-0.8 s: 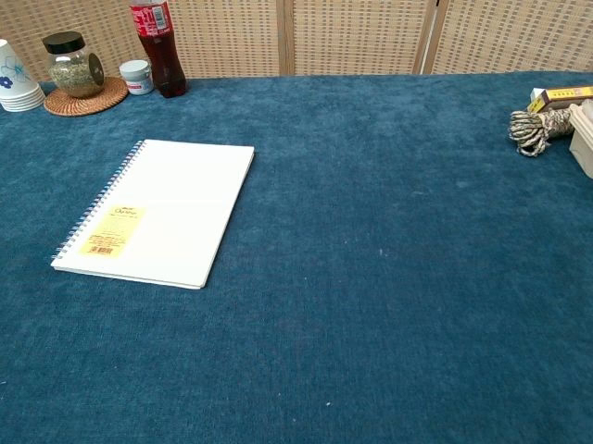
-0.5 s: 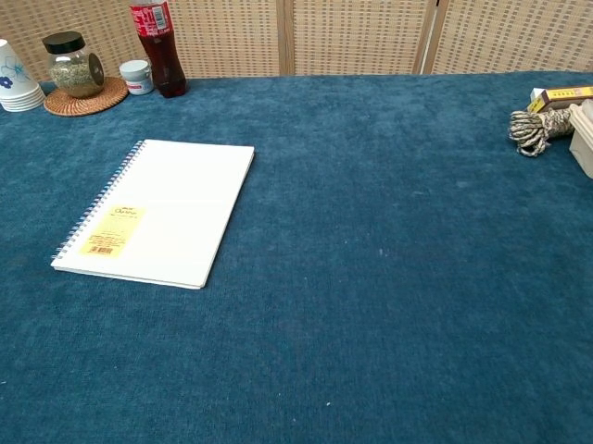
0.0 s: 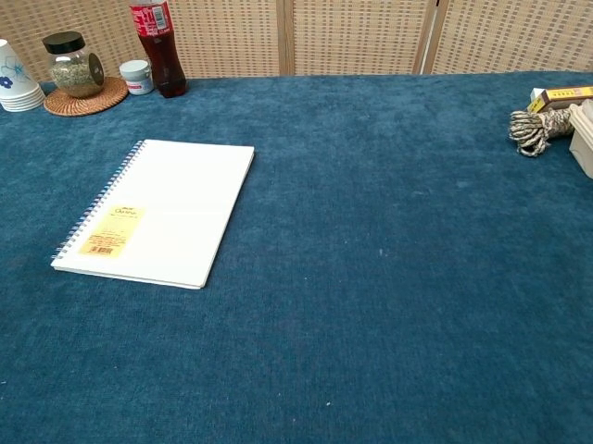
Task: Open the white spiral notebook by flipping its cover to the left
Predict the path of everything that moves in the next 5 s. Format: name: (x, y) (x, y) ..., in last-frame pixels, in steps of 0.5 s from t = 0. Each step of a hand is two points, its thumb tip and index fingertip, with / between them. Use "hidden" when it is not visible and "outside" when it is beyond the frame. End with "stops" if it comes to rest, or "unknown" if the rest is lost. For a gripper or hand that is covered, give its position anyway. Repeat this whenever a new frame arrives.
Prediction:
white spiral notebook: (158, 212) (158, 212) (158, 212) (158, 212) (159, 209) (156, 201) (152, 190) (127, 170) (110, 176) (111, 191) (111, 191)
silver and black robot hand: outside (77, 291)/(134, 186) (149, 296)/(196, 202) (182, 292)/(223, 206) (189, 277)/(222, 191) (186, 247)/(204, 154) (136, 204)/(127, 110) outside outside outside outside

